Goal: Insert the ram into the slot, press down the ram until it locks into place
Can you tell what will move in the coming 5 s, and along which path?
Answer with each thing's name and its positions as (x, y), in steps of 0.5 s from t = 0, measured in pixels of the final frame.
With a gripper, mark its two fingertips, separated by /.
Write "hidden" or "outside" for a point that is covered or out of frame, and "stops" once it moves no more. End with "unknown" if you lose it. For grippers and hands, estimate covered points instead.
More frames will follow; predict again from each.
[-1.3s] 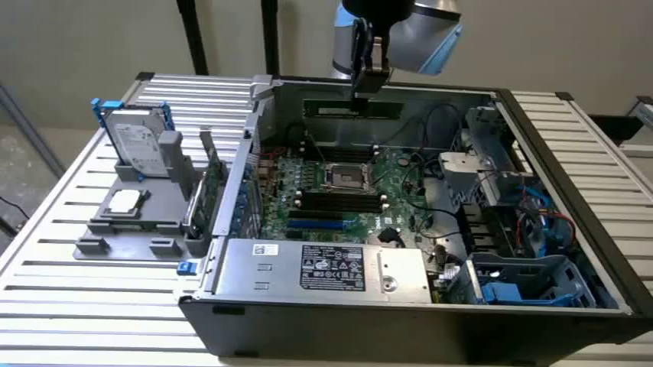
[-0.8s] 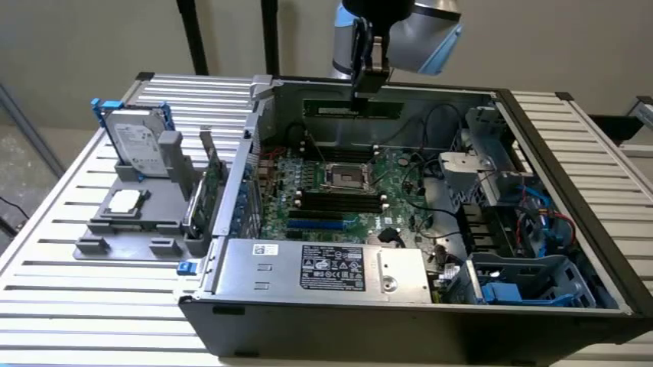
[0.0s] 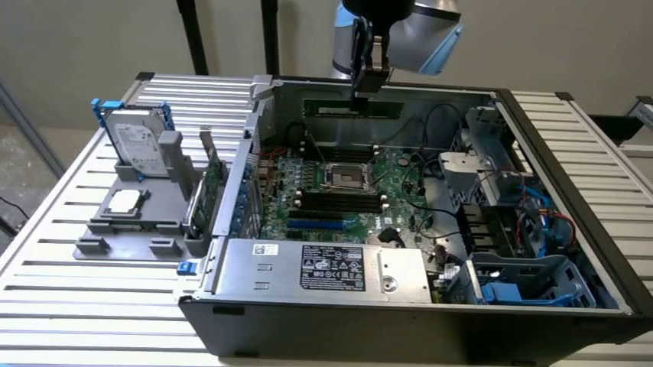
green RAM stick: (352, 109) (352, 112) (352, 115) (352, 118) (351, 122) (350, 127) (349, 133) (348, 137) (348, 141) (347, 146) (347, 150)
gripper: (357, 107)/(357, 108) (357, 107)/(357, 109) (357, 109)/(357, 111) (356, 115)/(356, 116) (355, 120)/(355, 122) (354, 126)/(355, 127) (354, 131)/(354, 132) (353, 135)/(353, 137) (352, 140)/(352, 141) (351, 144)/(351, 146) (350, 149)/(350, 150)

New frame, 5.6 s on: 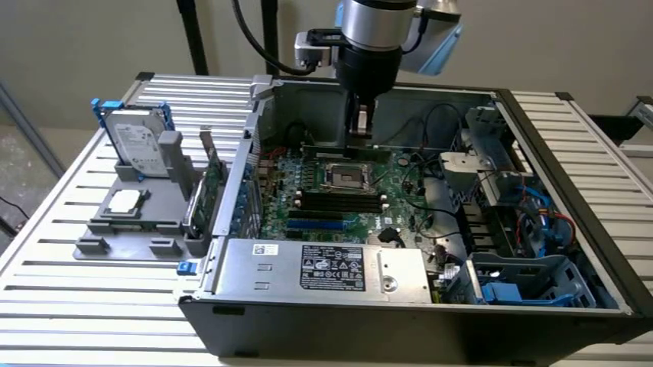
green RAM stick: (346, 155) (346, 160) (345, 164) (345, 168) (345, 171) (344, 175) (344, 179) (343, 183) (343, 188) stops
gripper: (349, 154)/(349, 156) (349, 159)/(349, 160) (348, 163)/(348, 165) (348, 167)/(348, 169) (347, 171)/(348, 173) (347, 175)/(347, 177) (347, 179)/(347, 181) (346, 183)/(346, 184) (346, 186)/(346, 188) (346, 189)/(346, 191) (346, 192)/(346, 193)

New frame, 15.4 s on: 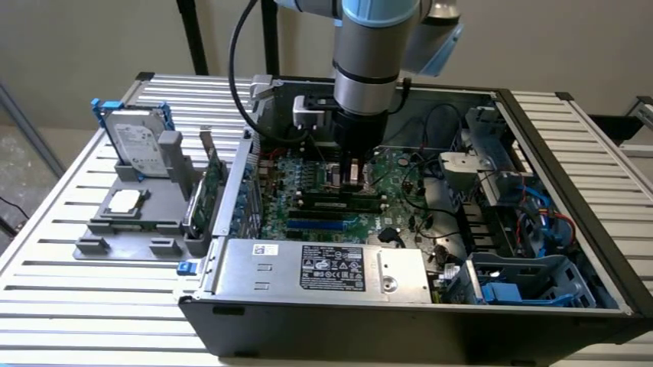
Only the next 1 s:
gripper: (344, 200)/(344, 200) (345, 194)/(345, 195) (346, 185)/(346, 185)

